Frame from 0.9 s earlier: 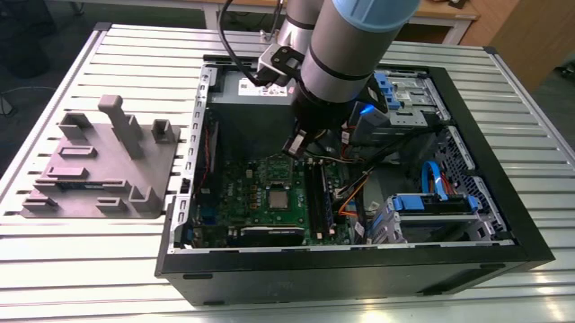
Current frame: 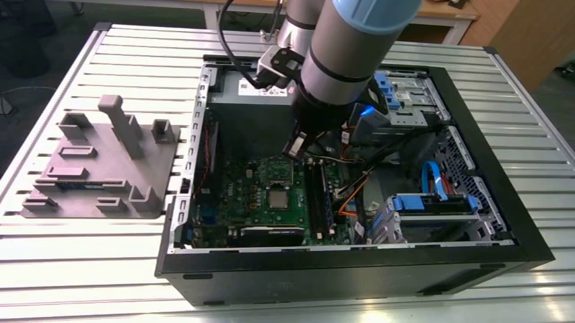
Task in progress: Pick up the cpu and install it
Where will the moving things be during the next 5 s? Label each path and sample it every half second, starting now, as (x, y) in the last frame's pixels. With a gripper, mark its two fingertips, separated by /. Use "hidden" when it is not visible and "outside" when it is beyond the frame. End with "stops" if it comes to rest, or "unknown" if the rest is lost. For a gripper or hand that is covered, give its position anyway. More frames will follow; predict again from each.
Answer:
silver CPU socket retention bracket: (278, 170) (278, 172) (278, 174) (278, 175) (278, 176) (278, 177) (278, 178) (278, 188) (279, 200) stops
gripper: (298, 154)/(298, 155) (298, 158)/(298, 158) (299, 160)/(298, 161) (299, 164)/(298, 164) (299, 165)/(299, 165) (299, 165)/(299, 165) (299, 166)/(299, 166) (299, 168)/(299, 169) (299, 170)/(299, 170) (299, 171)/(299, 172) (292, 172)/(292, 172)

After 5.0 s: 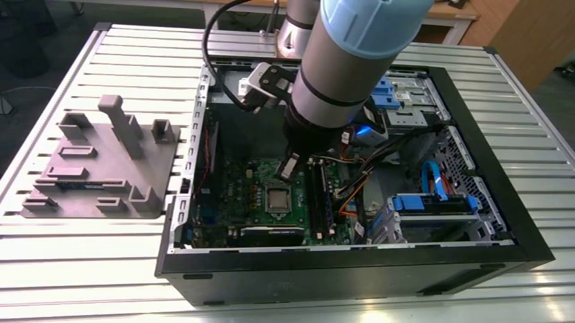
gripper: (292, 172)/(292, 172) (290, 174)/(290, 174) (290, 174)/(290, 174) (290, 174)/(290, 174) (293, 174)/(293, 174) (301, 172)/(301, 173) (307, 169)/(306, 169) (308, 163)/(308, 164) (308, 160)/(308, 160) stops

